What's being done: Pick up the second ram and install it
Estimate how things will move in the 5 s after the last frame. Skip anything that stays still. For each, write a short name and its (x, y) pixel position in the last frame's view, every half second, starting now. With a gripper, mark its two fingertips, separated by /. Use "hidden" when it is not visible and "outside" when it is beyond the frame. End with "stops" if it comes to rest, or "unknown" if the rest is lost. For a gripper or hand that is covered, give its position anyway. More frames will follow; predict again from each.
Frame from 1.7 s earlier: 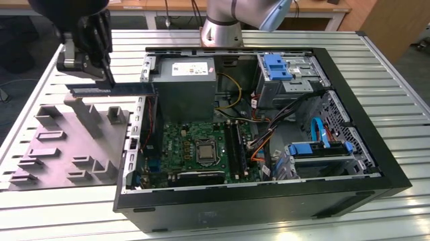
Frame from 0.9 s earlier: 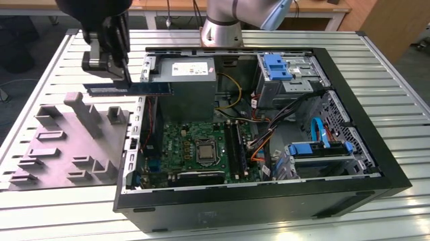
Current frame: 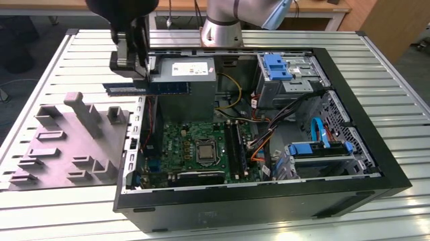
blue RAM stick: (146, 88) (157, 89) (166, 90) (174, 91) (184, 92) (194, 93) (201, 94) (204, 96) (205, 99) (206, 102) (206, 106)
gripper: (145, 93)/(145, 94) (155, 94)/(155, 94) (163, 95)/(163, 95) (172, 95)/(172, 96) (183, 96)/(183, 97) (193, 97)/(193, 97) (200, 97)/(201, 98) (202, 99)/(202, 100) (203, 103)/(203, 103) (204, 106)/(204, 107) (205, 109)/(205, 110)

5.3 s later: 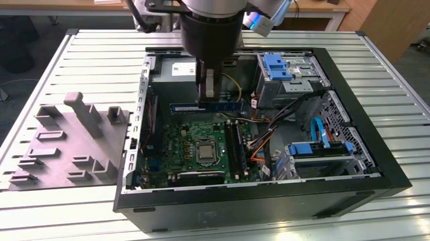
blue RAM stick: (206, 108) (207, 110) (207, 112) (208, 114) (208, 114) (208, 114) (208, 114) (208, 115) stops
gripper: (205, 111)/(205, 112) (206, 114)/(206, 115) (206, 116)/(206, 117) (207, 117)/(207, 118) stops

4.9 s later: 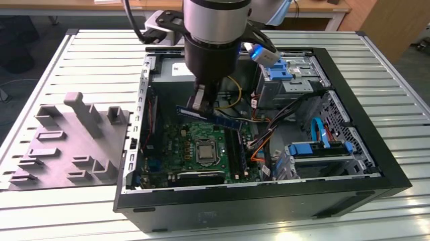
blue RAM stick: (208, 118) (209, 119) (209, 120) (210, 121) (210, 122) (210, 123) (211, 124) (211, 125) stops

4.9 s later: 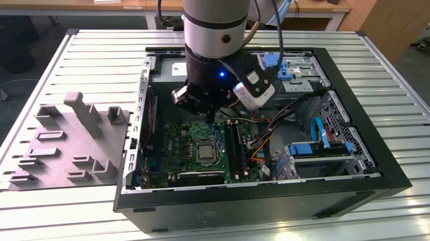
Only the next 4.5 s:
blue RAM stick: (211, 127) (211, 128) (211, 128) (212, 129) (216, 129) (221, 129) (226, 130) (231, 130) (233, 132) (233, 133)
gripper: (211, 124)/(210, 124) (211, 124)/(211, 125) (212, 125)/(211, 125) (212, 125)/(211, 125) (212, 125)/(211, 125) (218, 126)/(217, 126) (226, 126)/(225, 126) (232, 126)/(231, 126) stops

